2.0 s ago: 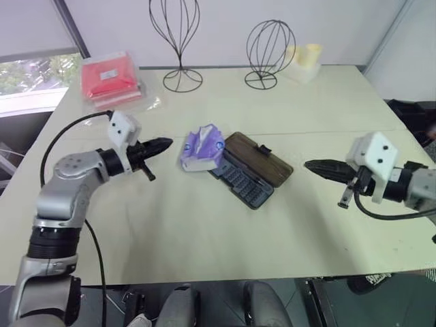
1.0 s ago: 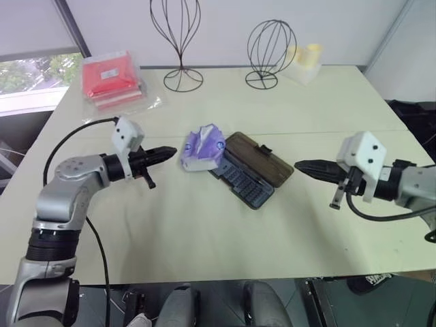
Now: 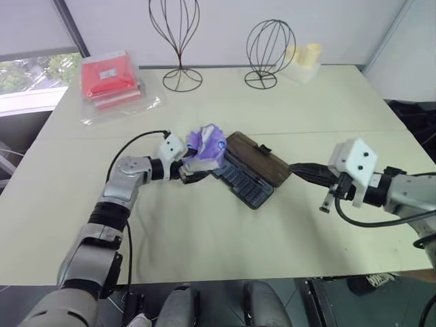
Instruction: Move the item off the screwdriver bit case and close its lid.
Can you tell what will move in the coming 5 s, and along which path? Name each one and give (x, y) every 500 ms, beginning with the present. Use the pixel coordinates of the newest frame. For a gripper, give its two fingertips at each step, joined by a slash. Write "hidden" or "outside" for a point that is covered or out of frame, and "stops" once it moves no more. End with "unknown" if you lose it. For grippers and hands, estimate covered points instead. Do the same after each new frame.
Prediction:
purple tissue pack: (204, 148) (201, 142) (93, 151) (74, 165) (62, 173) (51, 179) stops
left gripper: (200, 151)/(211, 172) (200, 154)/(202, 157) (95, 144)/(98, 144) (85, 146)/(103, 144) (86, 138)/(121, 136) (117, 139)/(161, 139) (146, 144)/(181, 155) (154, 143)/(188, 156) (152, 140)/(187, 153) (147, 136)/(183, 148) (142, 132)/(180, 143)
right gripper: (288, 166)/(288, 169) (288, 167)/(288, 170) (279, 169)/(279, 172) (275, 161)/(275, 164) (276, 154)/(276, 156) (279, 143)/(276, 148) (276, 151)/(270, 158) (276, 157)/(272, 162) (274, 157)/(272, 161) (270, 154)/(268, 159) (265, 152)/(264, 156)

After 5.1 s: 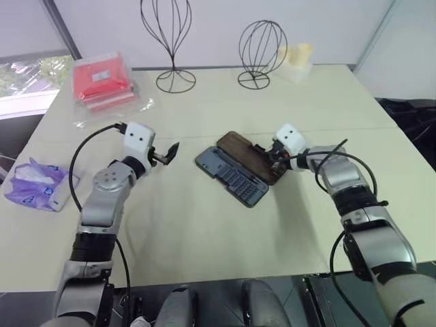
screwdriver bit case with brown translucent lid: (241, 168) (233, 195) (224, 218) (222, 222) (223, 223) (225, 223) (225, 223) (225, 223) (225, 223) (223, 222) (222, 213)
left gripper: (141, 131)/(179, 142) (163, 136)/(191, 150) (185, 144)/(202, 162) (189, 150)/(205, 169) (192, 155)/(207, 176) (197, 167)/(206, 190) (203, 204)/(206, 214) (204, 243)/(204, 246) (207, 239)/(207, 242) (206, 237)/(206, 240) (201, 209)/(201, 211)
right gripper: (264, 151)/(263, 155) (250, 168)/(249, 171) (235, 180)/(235, 183) (232, 177)/(230, 187) (235, 166)/(229, 187) (248, 148)/(237, 176) (254, 151)/(240, 178) (250, 162)/(239, 190) (240, 167)/(233, 194) (234, 178)/(231, 190) (235, 178)/(234, 181)

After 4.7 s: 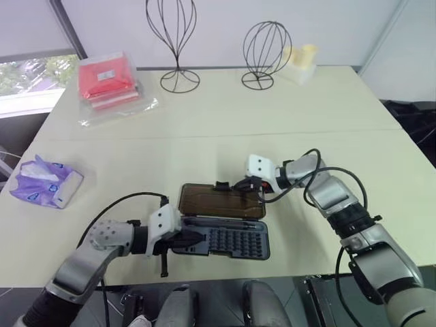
screwdriver bit case with brown translucent lid: (221, 221) (222, 208) (222, 198) (222, 196) (222, 197) (223, 199) (223, 201) (222, 207) (224, 214) stops
left gripper: (205, 236)/(205, 239) (198, 190)/(198, 192) (187, 143)/(187, 145) (184, 156)/(185, 158) (191, 163)/(192, 166) (197, 166)/(198, 168) (200, 168)/(200, 171) (199, 178)/(199, 181) (209, 191)/(209, 194) (212, 203)/(212, 205) (217, 194)/(217, 197)
right gripper: (233, 185)/(232, 189) (236, 173)/(235, 176) (237, 164)/(237, 167) (237, 163)/(237, 166) (237, 164)/(237, 167) (247, 156)/(245, 169) (274, 136)/(266, 172) (295, 153)/(286, 187) (297, 156)/(289, 190) (284, 162)/(276, 197) (261, 191)/(253, 219)

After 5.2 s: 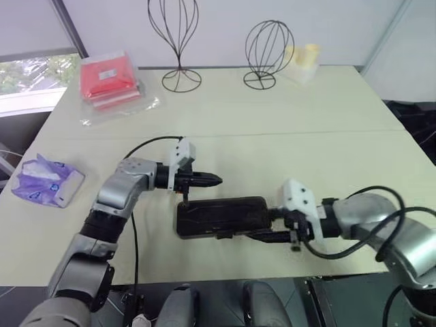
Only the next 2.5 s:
left gripper: (222, 179)/(222, 182) (226, 189)/(225, 191) (231, 193)/(230, 196) (230, 192)/(229, 194) (229, 190)/(228, 192) (225, 189)/(225, 192)
right gripper: (251, 214)/(244, 234) (223, 234)/(223, 238) (222, 233)/(222, 236) (223, 232)/(223, 235) (223, 230)/(223, 233) (230, 221)/(230, 225)

